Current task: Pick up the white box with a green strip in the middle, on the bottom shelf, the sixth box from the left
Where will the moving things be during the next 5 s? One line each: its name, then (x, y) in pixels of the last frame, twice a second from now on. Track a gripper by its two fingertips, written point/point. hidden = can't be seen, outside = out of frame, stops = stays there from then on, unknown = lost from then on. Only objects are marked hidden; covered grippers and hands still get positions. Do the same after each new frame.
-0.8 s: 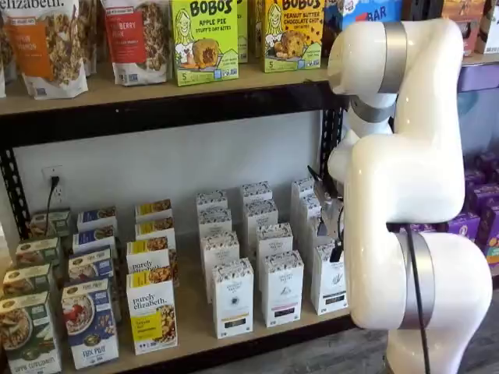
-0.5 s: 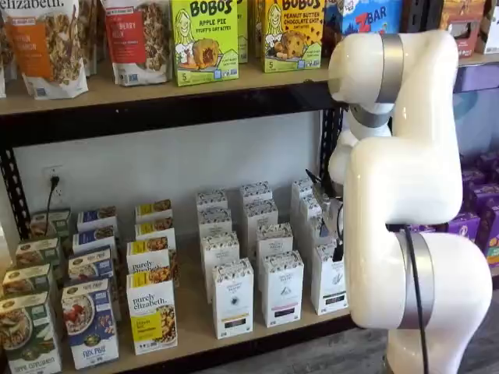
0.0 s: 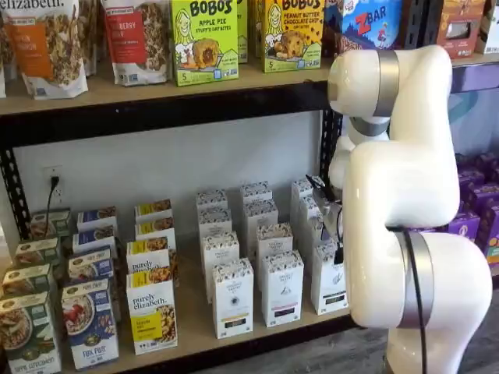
white box with green strip: (331, 279) (331, 279) (331, 279) (331, 279) (331, 279) (331, 279) (330, 280) (329, 283) (328, 286) stops
robot gripper: (338, 264)/(332, 249) (338, 267)/(333, 252) (338, 271)/(332, 256) (336, 274)/(331, 259) (334, 274)/(330, 260) (333, 274)/(329, 262) (332, 275)/(328, 264) (331, 279)/(327, 267) stops

